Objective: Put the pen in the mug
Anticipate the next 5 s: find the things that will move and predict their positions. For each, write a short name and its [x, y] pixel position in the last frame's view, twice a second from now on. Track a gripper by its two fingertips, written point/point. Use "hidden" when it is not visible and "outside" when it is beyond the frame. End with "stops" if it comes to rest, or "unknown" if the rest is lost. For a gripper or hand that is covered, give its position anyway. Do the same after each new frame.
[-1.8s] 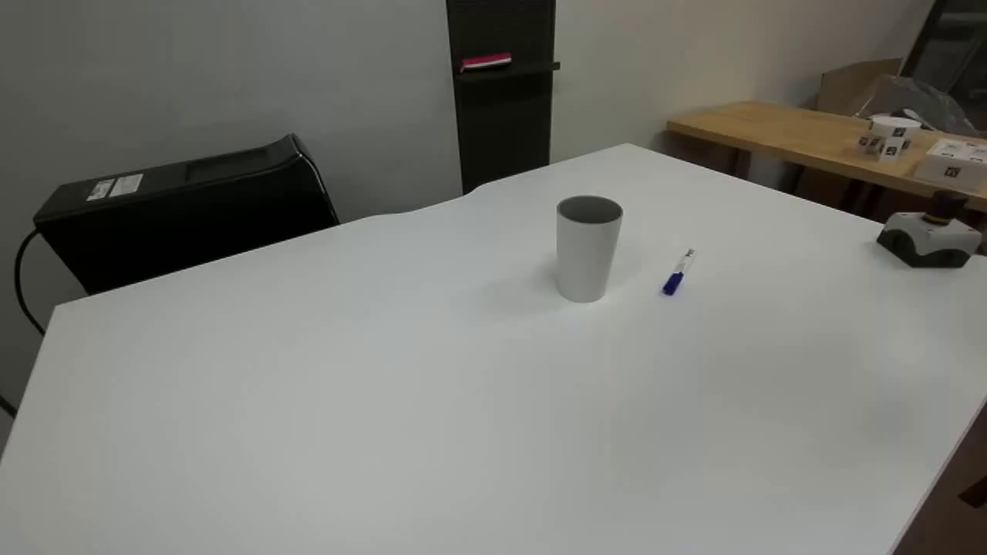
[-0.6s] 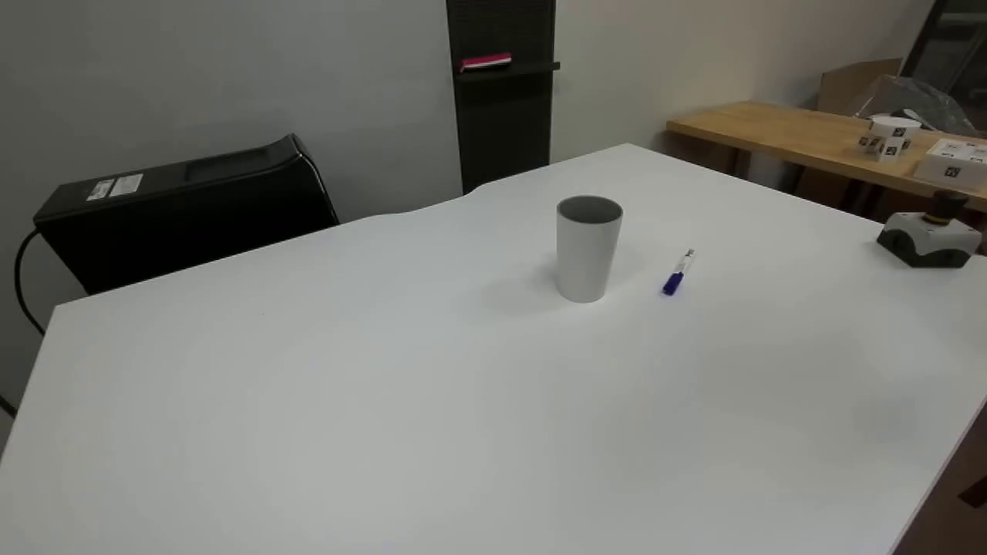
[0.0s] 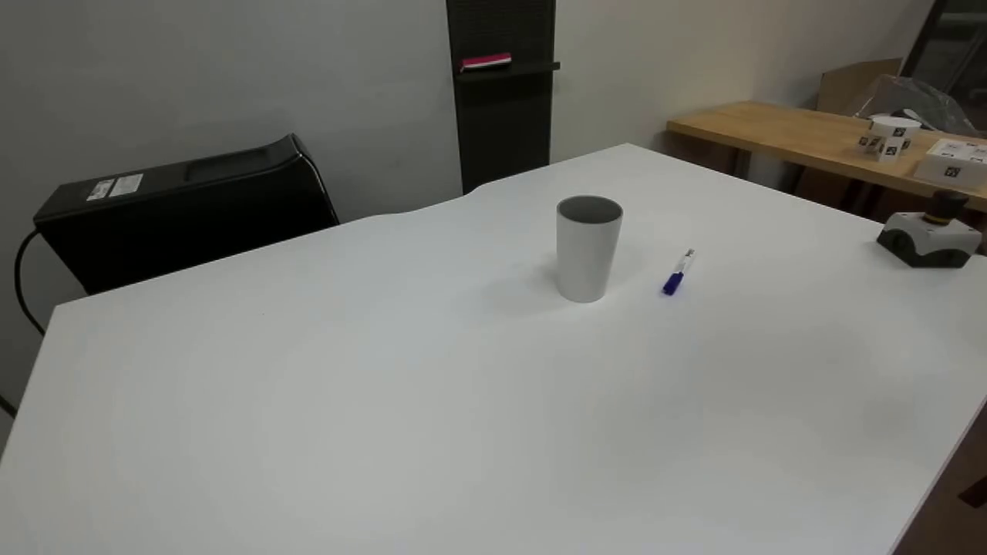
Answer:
gripper: outside outside [872, 2]/outside [798, 38]/[712, 34] [759, 98]/[685, 94] [746, 130]/[675, 129] [746, 132]/[675, 131] [750, 176]/[680, 177] [764, 198]/[695, 200] [757, 222]/[690, 220] [741, 239]/[677, 234]

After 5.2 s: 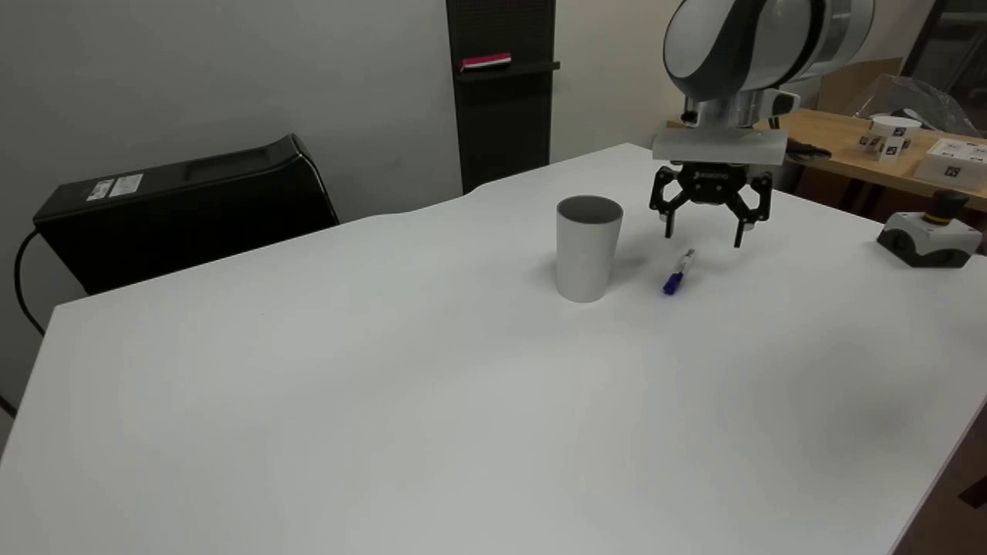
white pen with blue cap: [679, 273] [679, 273] [679, 273] [683, 270] [691, 262] [685, 243] [656, 202] [631, 165] [619, 152] [606, 139] [602, 137]
gripper: [736, 244]/[673, 236] [731, 256]/[669, 245] [733, 275]/[672, 264] [709, 273]/[675, 267] [700, 265]/[688, 263] [698, 254]/[687, 252] [664, 209]/[652, 207] [634, 171]/[622, 170] [620, 149]/[608, 149] [605, 130]/[594, 130] [605, 135]/[593, 135]

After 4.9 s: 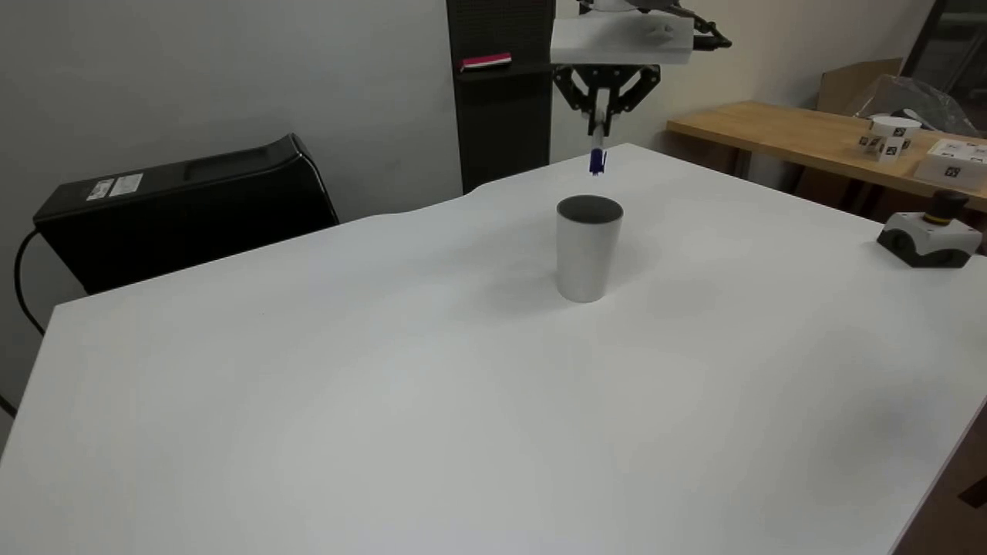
white pen with blue cap: [600, 133] [607, 149] [612, 160] [615, 170] [614, 174] [613, 179] [613, 183] [610, 181] [603, 165] [610, 171] [616, 177]
white mug: [588, 248] [588, 248] [588, 248] [588, 248] [589, 248] [603, 251] [617, 254] [622, 256] [611, 257] stops
gripper: [603, 132]/[591, 132] [610, 143]/[598, 143] [614, 152]/[602, 152] [617, 159]/[604, 160] [616, 160]/[603, 161] [613, 172]/[600, 173] [604, 188]/[591, 189] [617, 177]/[604, 177] [608, 155]/[596, 155] [611, 154]/[598, 154] [620, 169]/[608, 170]

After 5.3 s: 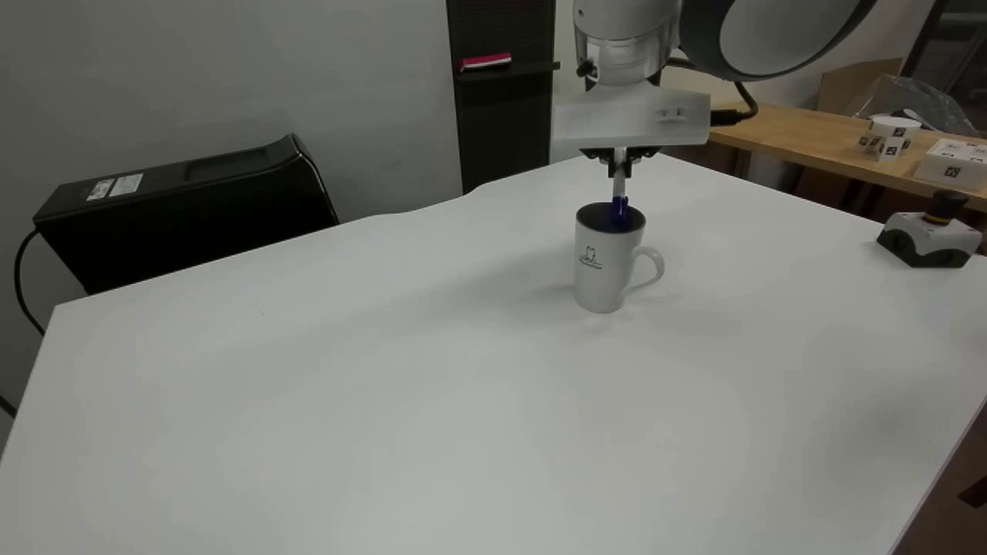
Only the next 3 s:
white pen with blue cap: [620, 182] [615, 197] [614, 213] [612, 250] stops
gripper: [624, 172]/[611, 172] [620, 187]/[607, 188] [624, 195]/[603, 197] [645, 192]/[588, 198] [647, 164]/[574, 169] [700, 150]/[617, 160] [799, 121]/[714, 136]

